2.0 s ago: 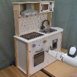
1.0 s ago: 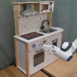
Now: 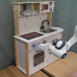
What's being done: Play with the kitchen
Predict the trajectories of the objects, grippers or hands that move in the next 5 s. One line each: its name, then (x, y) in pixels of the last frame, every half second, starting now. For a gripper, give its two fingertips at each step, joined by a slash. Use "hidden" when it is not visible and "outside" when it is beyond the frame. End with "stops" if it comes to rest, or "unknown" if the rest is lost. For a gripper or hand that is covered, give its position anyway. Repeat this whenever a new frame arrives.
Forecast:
gripper: (39, 43)/(43, 43) (38, 43)/(42, 44) (37, 44)/(41, 45) (37, 44)/(40, 46) (36, 44)/(39, 47) (35, 44)/(38, 47) (35, 44)/(36, 48) (34, 43)/(35, 48) (34, 43)/(35, 49) (33, 45)/(34, 47) (33, 46)/(33, 46)

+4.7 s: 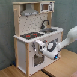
gripper: (34, 46)/(34, 46) (33, 46)/(33, 46) (33, 46)/(33, 46) (34, 46)/(34, 46) (34, 46)/(34, 46) (34, 46)/(34, 46) (34, 46)/(34, 46) (34, 46)/(34, 46) (34, 46)/(34, 46) (32, 47)/(35, 45) (31, 45)/(36, 44)

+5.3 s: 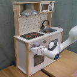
gripper: (32, 47)/(36, 47) (31, 46)/(36, 46) (32, 46)/(36, 47) (33, 46)/(36, 48) (35, 46)/(37, 49) (37, 46)/(40, 49) (40, 45)/(42, 49) (42, 44)/(44, 48) (44, 43)/(45, 48) (45, 43)/(46, 48) (46, 42)/(46, 48)

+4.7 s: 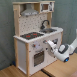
white oven door with window: (39, 59) (39, 59) (39, 59) (39, 59) (39, 59) (39, 59) (39, 59) (39, 59) (39, 59) (40, 60) (41, 61)
gripper: (45, 43)/(46, 48) (46, 42)/(46, 48) (46, 43)/(45, 49) (45, 44)/(44, 50) (45, 46)/(44, 52) (44, 46)/(43, 52) (42, 46)/(42, 52) (42, 48)/(42, 51) (42, 50)/(42, 50) (43, 51)/(43, 51) (44, 51)/(44, 51)

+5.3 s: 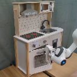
white oven door with window: (41, 61) (42, 62) (42, 62) (43, 63) (43, 63) (43, 63) (43, 63) (43, 63) (43, 63) stops
gripper: (44, 51)/(44, 51) (45, 52)/(45, 52) (45, 53)/(45, 53) (45, 55)/(45, 55) (46, 55)/(46, 55) (46, 52)/(46, 58) (45, 51)/(45, 57) (44, 49)/(45, 55) (43, 46)/(44, 52) (42, 43)/(44, 49) (42, 40)/(45, 46)

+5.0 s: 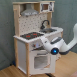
gripper: (42, 40)/(45, 46) (41, 39)/(45, 44) (41, 37)/(46, 42) (41, 35)/(46, 40) (42, 34)/(48, 38) (44, 34)/(50, 37) (45, 36)/(52, 38) (46, 38)/(53, 39) (47, 40)/(54, 41) (47, 42)/(54, 42) (46, 43)/(53, 42)

